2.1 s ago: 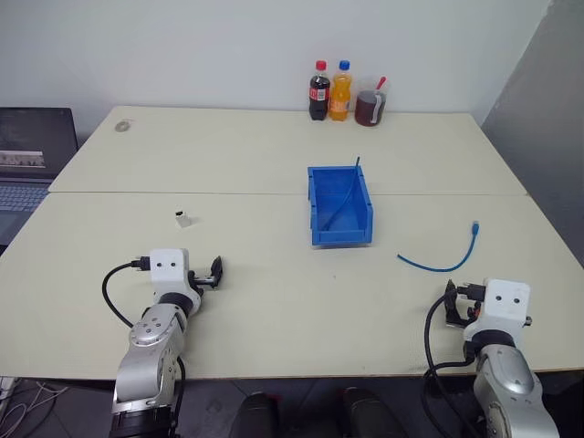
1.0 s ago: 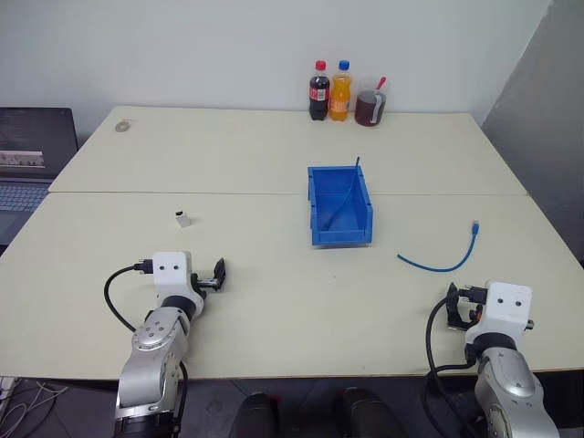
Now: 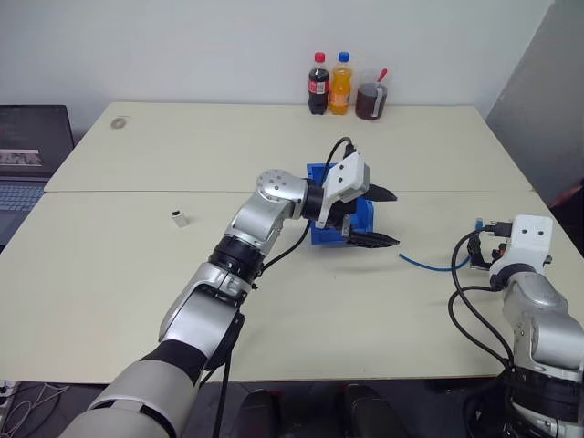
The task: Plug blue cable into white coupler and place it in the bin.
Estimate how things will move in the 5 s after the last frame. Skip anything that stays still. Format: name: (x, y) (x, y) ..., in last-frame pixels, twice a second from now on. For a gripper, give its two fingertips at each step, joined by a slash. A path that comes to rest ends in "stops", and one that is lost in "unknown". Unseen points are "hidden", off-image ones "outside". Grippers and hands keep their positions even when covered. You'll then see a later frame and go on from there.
blue ethernet cable: (449, 261) (449, 261) (451, 262) (462, 266) (455, 274) (361, 291) (332, 296) (332, 296) (332, 296) (332, 296) (346, 297)
left gripper: (398, 199)/(400, 242) (394, 190)/(398, 234) (393, 191)/(397, 235) (385, 196)/(387, 240) (328, 217)/(331, 261) (247, 289)/(268, 328) (214, 300)/(245, 333) (238, 269)/(252, 306) (266, 273)/(262, 307) (268, 275)/(265, 294) (276, 279)/(275, 286)
right gripper: (473, 234)/(522, 239) (461, 235)/(500, 239) (471, 239)/(481, 240) (466, 239)/(474, 237) (435, 240)/(438, 236) (321, 269)/(323, 264) (297, 288)/(301, 271) (325, 290)/(337, 256) (353, 281)/(374, 250) (360, 279)/(384, 250) (354, 277)/(376, 251)

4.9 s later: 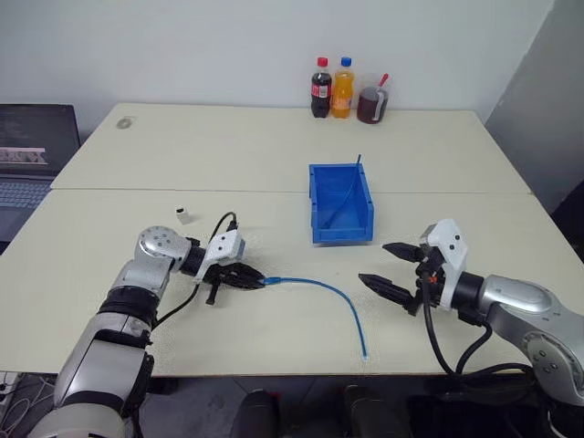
blue ethernet cable: (332, 296) (401, 302) (406, 297) (409, 294) (414, 276) (421, 282) (431, 289) (443, 281) (433, 292) (433, 292) (436, 281)
left gripper: (266, 278)/(265, 286) (318, 281)/(318, 287) (318, 290)/(318, 295) (317, 296)/(317, 300) (327, 286)/(327, 289) (328, 290)/(328, 294) (329, 296)/(328, 299) (329, 304)/(329, 308) stops
right gripper: (358, 275)/(381, 246) (338, 287)/(356, 267) (361, 261)/(381, 244) (386, 196)/(406, 186) (349, 312)/(363, 295) (338, 305)/(350, 291) (327, 290)/(336, 281) (333, 291)/(336, 287) (327, 306)/(332, 297) (328, 303)/(334, 296) (327, 295)/(333, 290)

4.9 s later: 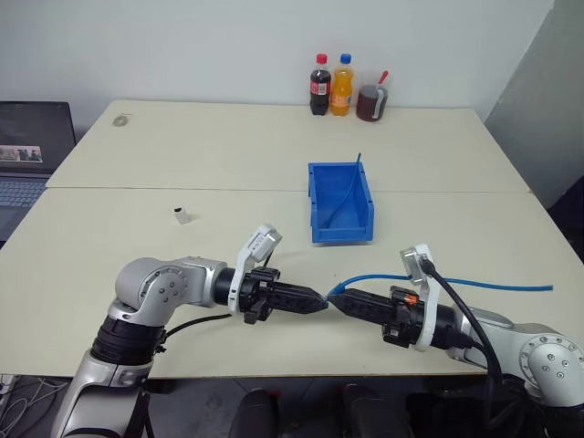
blue ethernet cable: (437, 281) (432, 283) (432, 283) (433, 283) (435, 282) (443, 255) (423, 245) (422, 238) (432, 242) stops
left gripper: (328, 303)/(328, 307) (328, 303)/(328, 307) (328, 303)/(328, 307) (328, 303)/(329, 307) (328, 303)/(329, 310) (280, 261)/(289, 291) (151, 235)/(205, 236) (168, 220)/(217, 217) (164, 215)/(211, 212) (170, 216)/(198, 213) (174, 216)/(187, 214)
right gripper: (327, 297)/(333, 292) (328, 287)/(332, 282) (325, 289)/(330, 285) (324, 292)/(329, 288) (327, 293)/(330, 289) (336, 257)/(339, 254) (323, 244)/(327, 240) (325, 241)/(328, 237) (332, 243)/(336, 239) stops

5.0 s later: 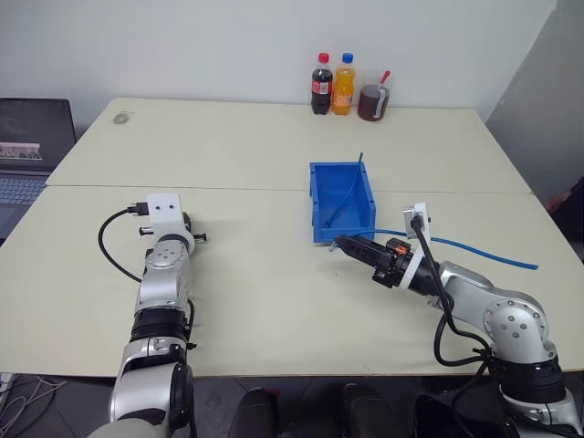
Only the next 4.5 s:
blue ethernet cable: (432, 241) (447, 224) (424, 241) (413, 257) (408, 256) (400, 251) (395, 250) (398, 252) (427, 227) (425, 162)
small white coupler: hidden (276, 251) (325, 292) (327, 288) (325, 288) (323, 288) (322, 289) (324, 288) (338, 262) (342, 203)
left gripper: (174, 216)/(187, 214) (278, 247)/(284, 260) (328, 287)/(329, 302) (328, 284)/(331, 298) (327, 284)/(330, 298) (325, 284)/(328, 298) (324, 285)/(326, 300) (321, 280)/(324, 299) (312, 242)/(320, 281) (299, 204)/(322, 240)
right gripper: (334, 240)/(338, 237) (342, 236)/(345, 232) (323, 270)/(327, 263) (326, 282)/(328, 274) (322, 283)/(325, 274) (320, 284)/(322, 275) (318, 285)/(320, 276) (320, 283)/(322, 274) (341, 248)/(343, 243) (345, 183)/(348, 179)

